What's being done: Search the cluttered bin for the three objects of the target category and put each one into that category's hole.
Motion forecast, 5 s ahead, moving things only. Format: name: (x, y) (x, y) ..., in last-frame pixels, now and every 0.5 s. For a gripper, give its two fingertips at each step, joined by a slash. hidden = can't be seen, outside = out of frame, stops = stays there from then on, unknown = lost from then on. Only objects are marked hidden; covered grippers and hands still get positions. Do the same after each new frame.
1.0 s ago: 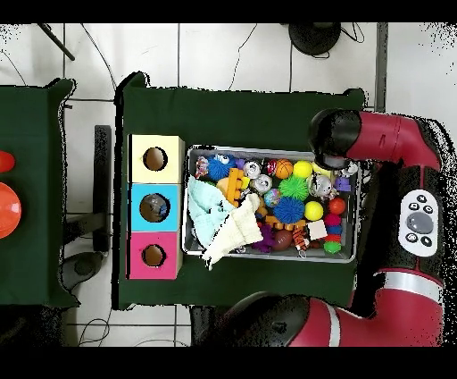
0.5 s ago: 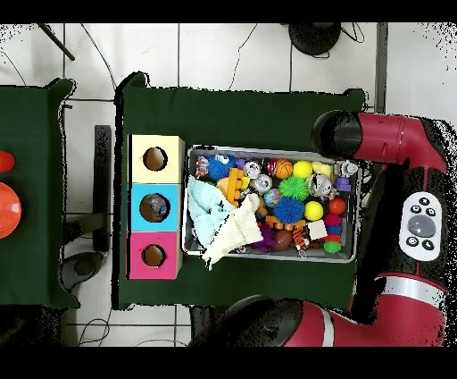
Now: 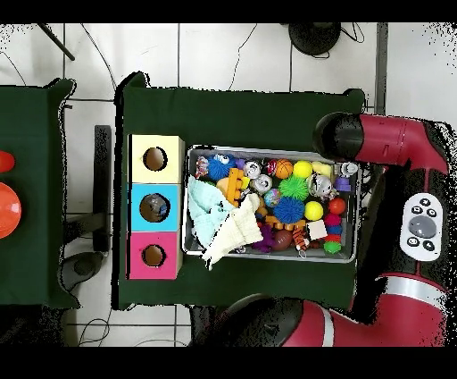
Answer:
robot gripper: (325, 143)/(326, 156) (330, 146)/(332, 162) (334, 151)/(337, 168) (330, 153)/(334, 172) (322, 157)/(327, 176) (318, 159)/(324, 178) (319, 159)/(325, 181) (319, 159)/(326, 181) (319, 160)/(326, 182) (316, 168)/(323, 188) (318, 172)/(324, 192)

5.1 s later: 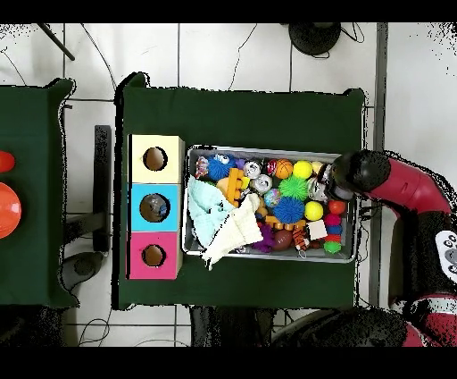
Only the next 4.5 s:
crushed silver can: (320, 187) (321, 187) (321, 187) (321, 189) (313, 192) (306, 197) (299, 202) (306, 199) (315, 196) (316, 195)
green spiky ball: (293, 188) (293, 188) (293, 188) (293, 188) (289, 189) (282, 195) (278, 192) (281, 190) (289, 190) (291, 189)
purple toy block: hidden (340, 186) (339, 187) (337, 188) (331, 194) hidden hidden hidden (336, 189) (337, 188)
robot gripper: (318, 172)/(325, 192) (333, 171)/(339, 192) (333, 172)/(339, 193) (331, 172)/(337, 194) (323, 178)/(330, 199) (313, 185)/(318, 204) (300, 186)/(306, 205) (297, 178)/(304, 196) (310, 163)/(315, 182) (315, 153)/(321, 172)

